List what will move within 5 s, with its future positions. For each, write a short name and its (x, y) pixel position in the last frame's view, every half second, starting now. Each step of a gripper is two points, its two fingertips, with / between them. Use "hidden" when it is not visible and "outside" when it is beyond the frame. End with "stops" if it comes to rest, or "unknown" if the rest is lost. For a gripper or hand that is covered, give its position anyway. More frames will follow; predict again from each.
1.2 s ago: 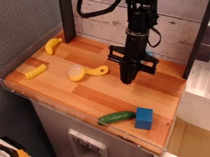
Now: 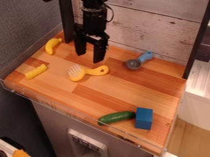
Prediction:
yellow brush with white bristles: (86, 72) (86, 72) (89, 71) (93, 72) (96, 63) (100, 50) (104, 38) (93, 28) (74, 21) (73, 21) (75, 39)
black robot gripper: (81, 54)/(98, 62) (74, 61)/(92, 68) (76, 71)/(93, 79) (81, 76)/(93, 83) (83, 66)/(95, 73) (86, 55)/(100, 61) (89, 43)/(104, 48) (79, 34)/(94, 38) (60, 26)/(75, 30) (59, 27)/(74, 29) (62, 43)/(75, 48)

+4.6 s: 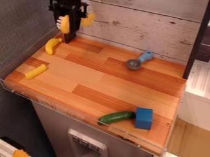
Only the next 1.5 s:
yellow brush with white bristles: (74, 23) (75, 43) (76, 52) (78, 56)
black robot gripper: (60, 28)/(74, 31) (63, 46)/(75, 52) (63, 54)/(78, 60) (62, 44)/(79, 48)

